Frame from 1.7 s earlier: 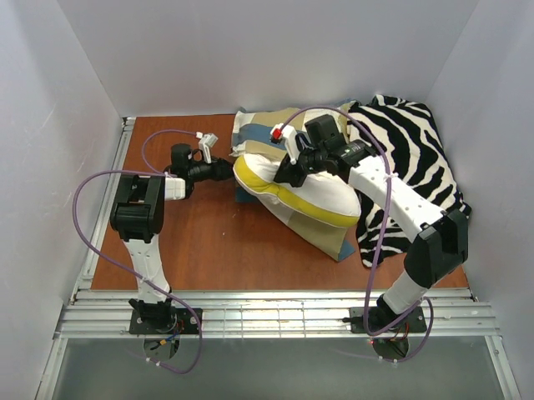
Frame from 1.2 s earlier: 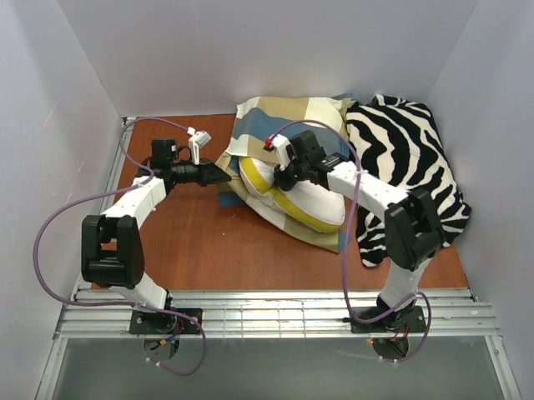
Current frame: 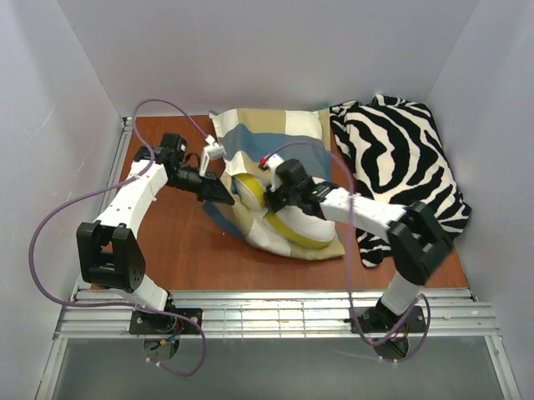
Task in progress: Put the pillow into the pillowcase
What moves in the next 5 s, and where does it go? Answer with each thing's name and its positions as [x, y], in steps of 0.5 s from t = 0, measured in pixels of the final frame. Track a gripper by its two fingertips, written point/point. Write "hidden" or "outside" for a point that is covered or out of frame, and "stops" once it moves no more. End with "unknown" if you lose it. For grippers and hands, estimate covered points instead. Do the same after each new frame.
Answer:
white pillow with yellow band: [279, 182] [274, 176] [272, 170] [270, 169] [266, 167] [262, 165] [260, 167] [262, 174] [261, 176] [259, 176] [272, 180]
blue, tan and white checked pillowcase: [275, 182] [270, 180] [270, 176] [269, 177] [265, 176] [261, 175] [259, 178] [261, 187] [258, 189] [254, 189] [261, 189]
robot's left gripper: [234, 206]/[234, 206] [235, 222]/[235, 222] [203, 192]/[215, 197] [288, 193]/[296, 219] [314, 204]/[315, 209] [287, 201]/[287, 201] [279, 190]/[279, 190] [285, 191]/[285, 191] [269, 212]/[274, 217] [198, 202]/[208, 206] [206, 205]/[212, 204]
robot's right gripper: [268, 199]/[268, 199] [274, 189]/[274, 189] [263, 189]/[274, 186] [330, 204]/[346, 202] [345, 215]/[361, 211] [330, 217]/[344, 214] [312, 227]/[312, 227] [306, 230]/[306, 230] [298, 248]/[301, 240] [290, 178]/[302, 166] [273, 234]/[280, 220]

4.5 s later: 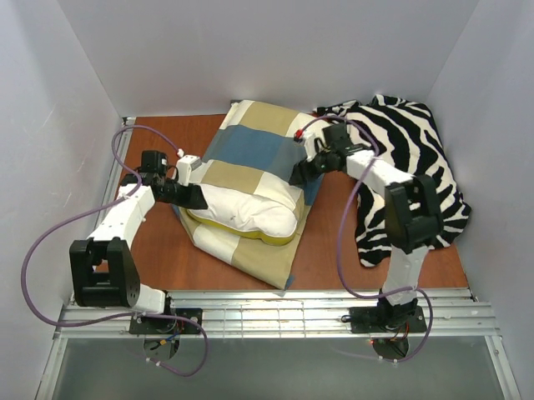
white pillow with yellow band: [259, 176] [272, 180] [271, 175] [271, 174] [271, 174] [271, 174] [268, 171] [266, 168] [267, 167] stops
blue, tan and white checked pillowcase: [254, 189] [261, 189] [263, 182] [263, 182] [263, 182] [262, 182] [265, 182] [269, 182] stops
robot's left gripper: [197, 205]/[206, 208] [207, 199]/[213, 198] [186, 176]/[199, 172] [176, 184]/[188, 175] [157, 178]/[176, 165] [152, 183]/[171, 170] [167, 193]/[180, 184] [198, 176]/[202, 172] [225, 185]/[226, 183] [216, 196]/[218, 192] [209, 176]/[215, 170]
robot's right gripper: [289, 183]/[301, 172] [271, 238]/[278, 224] [247, 183]/[263, 165] [211, 186]/[230, 165] [203, 196]/[220, 176] [215, 193]/[218, 190] [223, 166]/[223, 166] [223, 170]/[223, 170] [226, 174]/[226, 174] [233, 158]/[233, 158] [232, 158]/[232, 158]

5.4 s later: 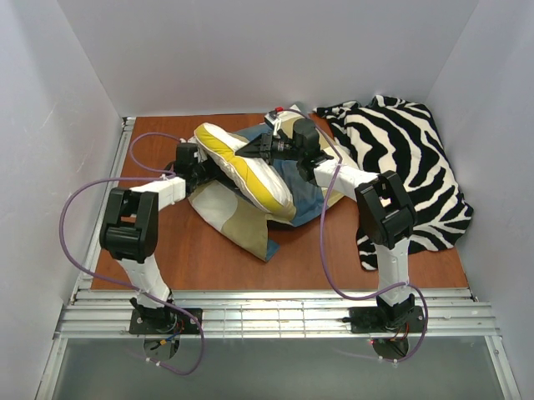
white pillow with yellow band: [269, 164] [270, 168] [271, 168] [272, 173] [277, 173] [280, 169] [283, 166] [284, 164] [283, 163] [280, 163] [278, 163]
blue, tan and white checked pillowcase: [270, 180] [270, 181] [263, 182] [260, 184] [261, 182] [264, 178] [267, 174] [265, 172] [263, 170] stops
robot's left gripper: [223, 173]/[233, 168] [215, 184]/[215, 184] [194, 168]/[194, 168] [193, 163]/[193, 163] [204, 160]/[204, 160] [213, 177]/[213, 177] [204, 173]/[216, 175] [225, 199]/[236, 200] [227, 200]/[234, 200] [200, 178]/[213, 173] [160, 179]/[171, 167]
robot's right gripper: [232, 157]/[232, 157] [238, 165]/[238, 165] [243, 167]/[243, 167] [234, 193]/[234, 193] [229, 197]/[229, 197] [233, 186]/[233, 186] [236, 169]/[236, 169] [236, 169]/[236, 169] [235, 171]/[246, 167] [227, 185]/[242, 166] [217, 213]/[230, 190]

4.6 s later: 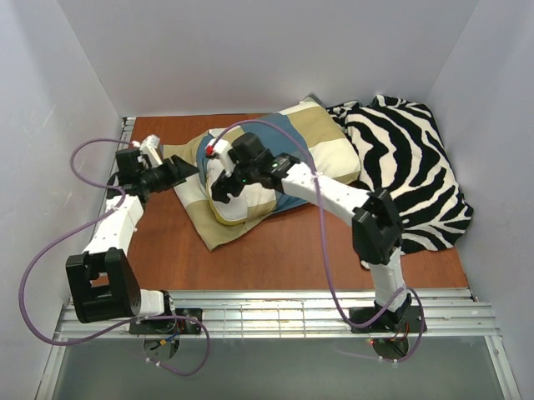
robot's left gripper: [188, 178]/[200, 170] [160, 181]/[171, 169] [188, 191]/[198, 186] [222, 193]/[225, 191] [211, 198]/[217, 194] [213, 193]/[220, 189] [206, 185]/[214, 181] [211, 196]/[216, 194] [209, 207]/[213, 206] [211, 213]/[217, 211] [219, 213]/[228, 209]
robot's right gripper: [214, 197]/[228, 175] [219, 214]/[230, 193] [236, 195]/[236, 195] [235, 192]/[235, 192] [236, 184]/[236, 184] [237, 186]/[237, 186] [237, 187]/[237, 187] [235, 190]/[235, 190] stops

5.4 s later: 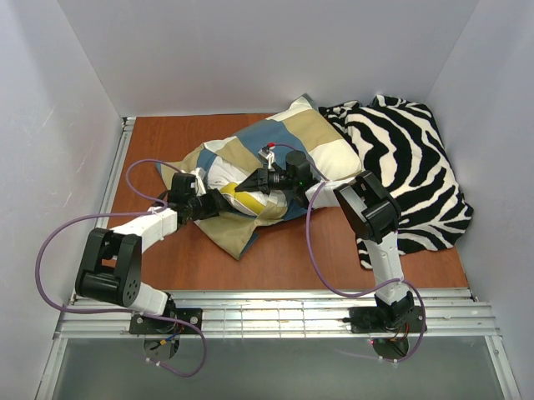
white pillow with yellow band: [280, 164] [281, 163] [283, 163] [283, 163] [284, 162] [285, 162] hidden hidden hidden hidden [292, 159]
blue, tan and white checked pillowcase: [265, 171] [266, 170] [267, 167] [268, 167] [267, 166] [266, 167] [263, 180] [263, 186] [266, 181] [267, 178] [267, 175]
robot's left gripper: [222, 212]/[234, 207] [222, 213]/[235, 204] [224, 205]/[231, 201] [217, 209]/[217, 209] [234, 199]/[234, 199] [239, 178]/[239, 178] [227, 191]/[228, 191] [220, 203]/[222, 204] [220, 200]/[229, 209] [238, 201]/[243, 206] [241, 203]/[241, 203]
robot's right gripper: [234, 192]/[234, 192] [234, 192]/[234, 192] [235, 188]/[235, 188] [233, 186]/[233, 186] [224, 201]/[224, 201] [226, 199]/[226, 199] [239, 213]/[252, 198] [249, 205]/[254, 198] [251, 197]/[257, 191] [251, 189]/[258, 183] [256, 178]/[266, 169]

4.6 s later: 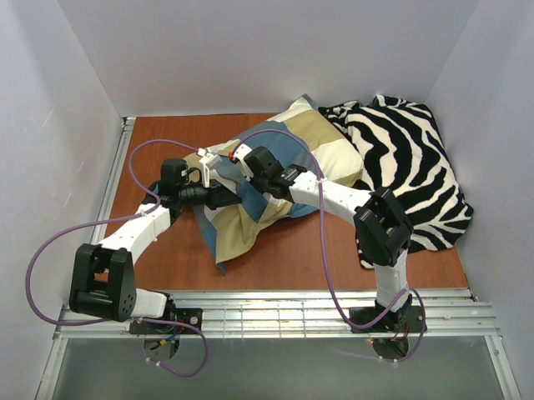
blue, tan and white checked pillowcase: [267, 177] [267, 175] [262, 175] [264, 178] [264, 179] [261, 180] [256, 184] [252, 189] [252, 189] [253, 182] [249, 187]
robot's left gripper: [242, 201]/[243, 202] [239, 206]/[239, 206] [235, 219]/[235, 219] [239, 206]/[239, 206] [240, 205]/[240, 205] [240, 207]/[240, 207] [252, 218]/[252, 218] [248, 220]/[248, 220] [244, 222]/[244, 222] [253, 209]/[253, 209] [186, 166]/[195, 162]
robot's right gripper: [252, 187]/[259, 179] [258, 172]/[269, 161] [263, 160]/[264, 160] [249, 194]/[249, 194] [243, 200]/[253, 193] [253, 173]/[261, 166] [252, 225]/[254, 222] [252, 220]/[252, 220] [257, 212]/[257, 212] [250, 207]/[250, 207] [221, 210]/[221, 210]

